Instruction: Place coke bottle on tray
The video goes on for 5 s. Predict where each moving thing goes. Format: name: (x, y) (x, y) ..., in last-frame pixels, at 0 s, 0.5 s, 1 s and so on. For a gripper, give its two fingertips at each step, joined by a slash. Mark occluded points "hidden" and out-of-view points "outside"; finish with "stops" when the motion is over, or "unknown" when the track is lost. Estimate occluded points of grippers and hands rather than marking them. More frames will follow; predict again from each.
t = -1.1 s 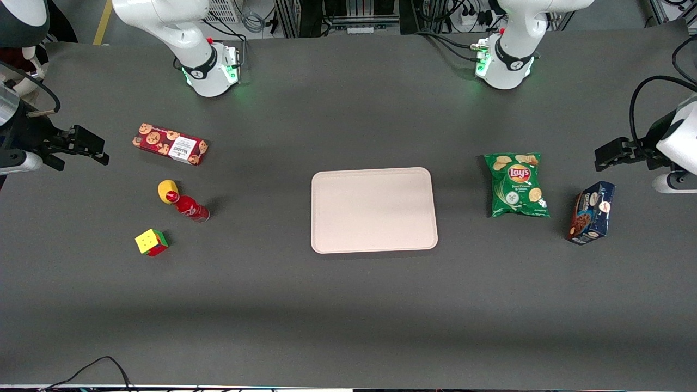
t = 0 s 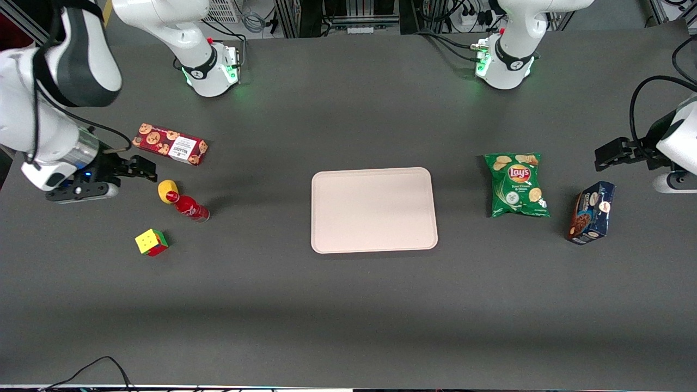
red coke bottle: (190, 207) (190, 207) (190, 207) (190, 207) (188, 205) (193, 199) (228, 193) (295, 193) (330, 203) (338, 209) (338, 212)
left gripper: (156, 180)/(154, 166) (163, 187)/(163, 174) (170, 195)/(172, 183) (177, 202)/(181, 192) (176, 201)/(180, 191) (181, 194)/(185, 183) (220, 189)/(225, 178) (293, 195)/(297, 183) (330, 205)/(333, 195) (337, 210)/(341, 200) (337, 212)/(340, 202)

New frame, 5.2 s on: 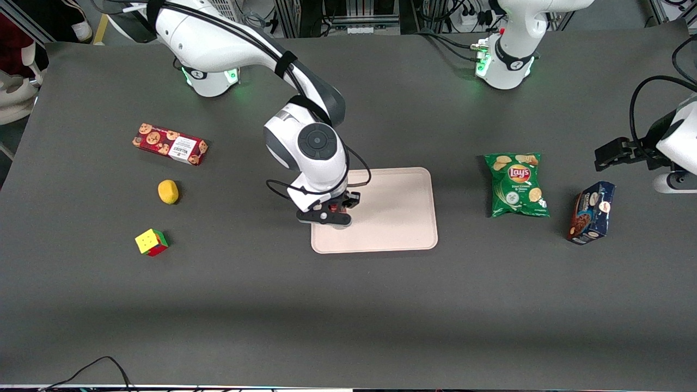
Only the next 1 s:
left gripper: (337, 212)/(340, 203) (288, 208)/(293, 195) (240, 203)/(245, 188)

